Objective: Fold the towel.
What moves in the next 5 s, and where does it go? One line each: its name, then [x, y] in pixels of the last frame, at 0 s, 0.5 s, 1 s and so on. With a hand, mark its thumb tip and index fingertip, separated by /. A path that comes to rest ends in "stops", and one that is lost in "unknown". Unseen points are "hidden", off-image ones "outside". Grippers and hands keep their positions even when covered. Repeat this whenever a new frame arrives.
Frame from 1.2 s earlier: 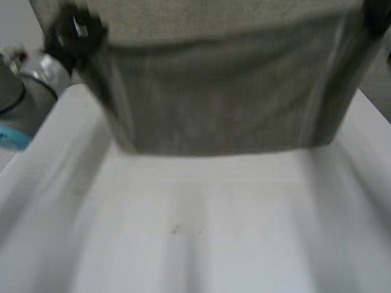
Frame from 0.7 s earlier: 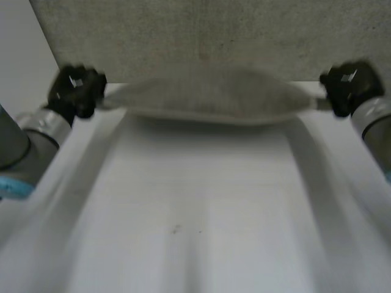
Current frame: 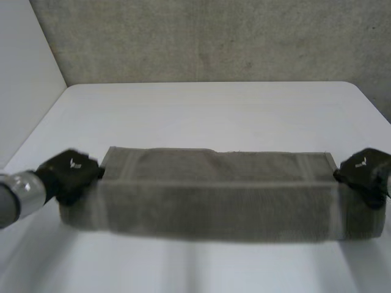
gray towel: [222, 194] [224, 172] [221, 176] [228, 177] [236, 177] [230, 181] [224, 185] [218, 188] [208, 190] [201, 192] [199, 192]
left robot hand: [96, 183]/[103, 173] [119, 140]/[126, 129] [111, 152]/[141, 109] [111, 161]/[130, 112] [112, 169]/[119, 115] [115, 169]/[123, 113] [118, 169]/[127, 112] [123, 166]/[132, 108] [130, 149]/[141, 92] [139, 146]/[151, 90] [148, 164]/[162, 112]
right robot hand: [342, 184]/[335, 175] [326, 139]/[320, 126] [331, 172]/[316, 126] [347, 179]/[337, 147] [364, 186]/[358, 168] [334, 193]/[327, 176] [304, 200]/[297, 184] [274, 204]/[265, 184] [239, 193]/[226, 151] [222, 182]/[207, 128] [231, 172]/[218, 120]

